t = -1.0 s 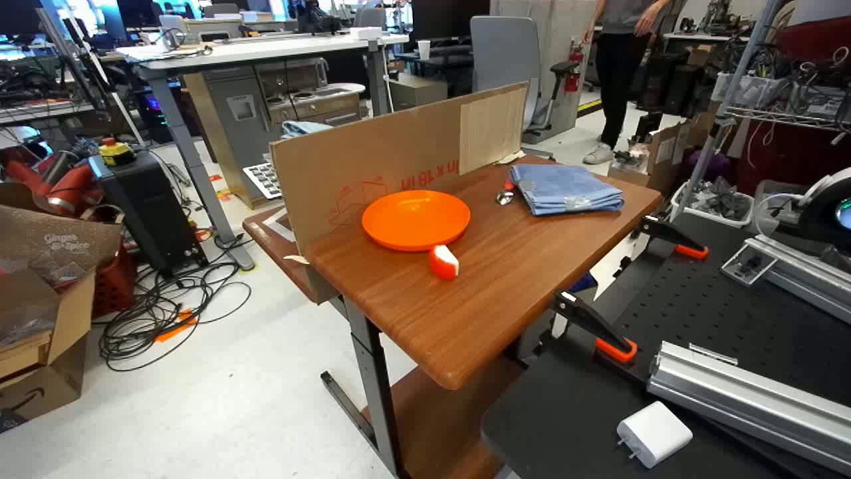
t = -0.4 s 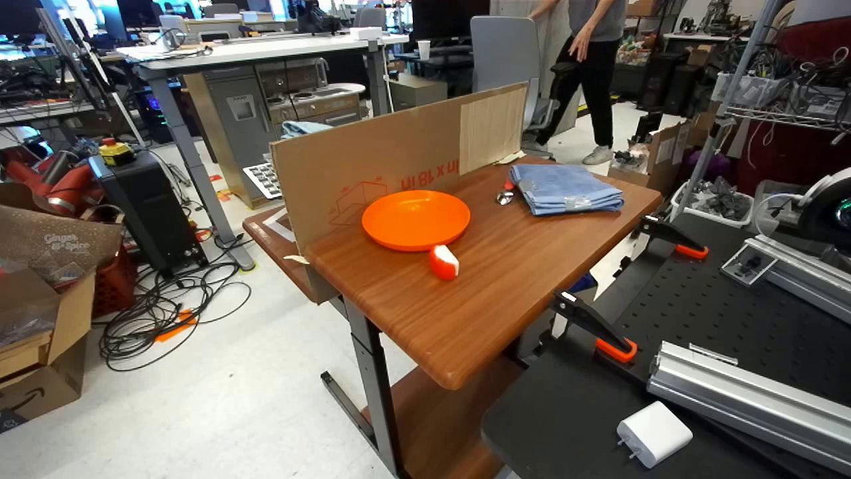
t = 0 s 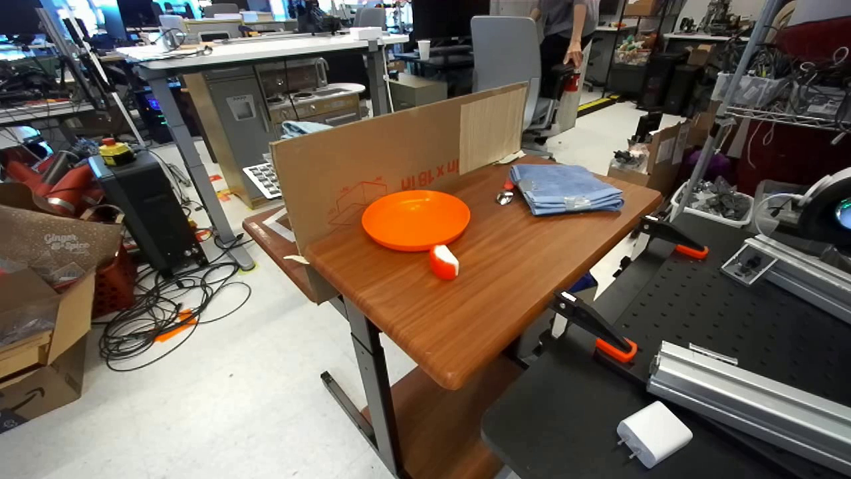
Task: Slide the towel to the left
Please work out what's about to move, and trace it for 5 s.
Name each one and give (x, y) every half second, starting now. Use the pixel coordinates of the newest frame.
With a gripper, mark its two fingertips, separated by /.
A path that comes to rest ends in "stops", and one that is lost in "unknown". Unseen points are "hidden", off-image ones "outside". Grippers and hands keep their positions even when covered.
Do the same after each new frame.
gripper: outside (605, 21)/(584, 30) (583, 73)/(565, 79) (571, 116)/(555, 121) (563, 154)/(548, 162) (567, 172)/(553, 183) (569, 177)/(556, 192) (569, 189)/(559, 207) (567, 189)/(560, 210) (564, 191)/(561, 214) (557, 198)/(557, 222)

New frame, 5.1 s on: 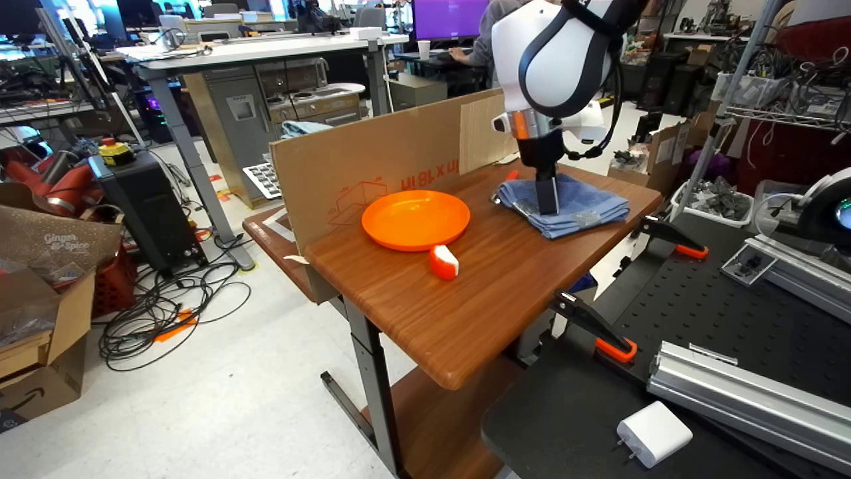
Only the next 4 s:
folded blue towel: (561, 205) (551, 214) (551, 221) (552, 228) (553, 232) (551, 235) (540, 245) (537, 251) (537, 251)
gripper: (554, 201)/(555, 224) (540, 209)/(545, 233) (536, 215)/(546, 242) (534, 221)/(550, 249) (534, 223)/(552, 251) (534, 223)/(553, 252) (520, 231)/(541, 261) (513, 215)/(533, 247) (510, 180)/(526, 211)

